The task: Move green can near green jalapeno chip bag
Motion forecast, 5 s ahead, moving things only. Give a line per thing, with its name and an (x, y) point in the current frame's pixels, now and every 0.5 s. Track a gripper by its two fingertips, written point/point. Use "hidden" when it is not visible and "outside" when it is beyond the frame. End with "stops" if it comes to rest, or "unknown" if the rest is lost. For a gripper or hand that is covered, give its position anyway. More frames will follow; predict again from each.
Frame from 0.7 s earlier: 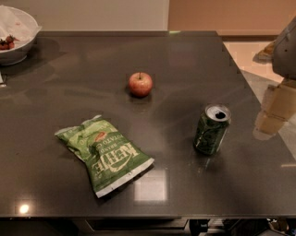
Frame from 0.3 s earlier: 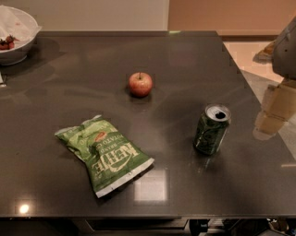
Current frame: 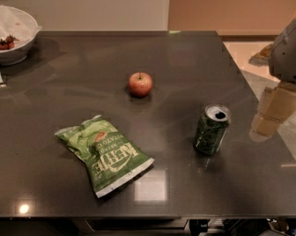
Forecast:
green soda can: (212, 130) (212, 130) (212, 130) (212, 130) (211, 130) (206, 130) (189, 123) (171, 120) (158, 122) (150, 127) (148, 127)
robot gripper: (250, 61)/(255, 139) (237, 72)/(243, 145) (223, 83)/(230, 151) (215, 92)/(222, 149) (208, 102)/(213, 143) (200, 107)/(204, 135) (184, 99)/(188, 128) (165, 96)/(169, 124) (151, 98)/(156, 127) (142, 103)/(147, 132) (139, 105)/(145, 133)

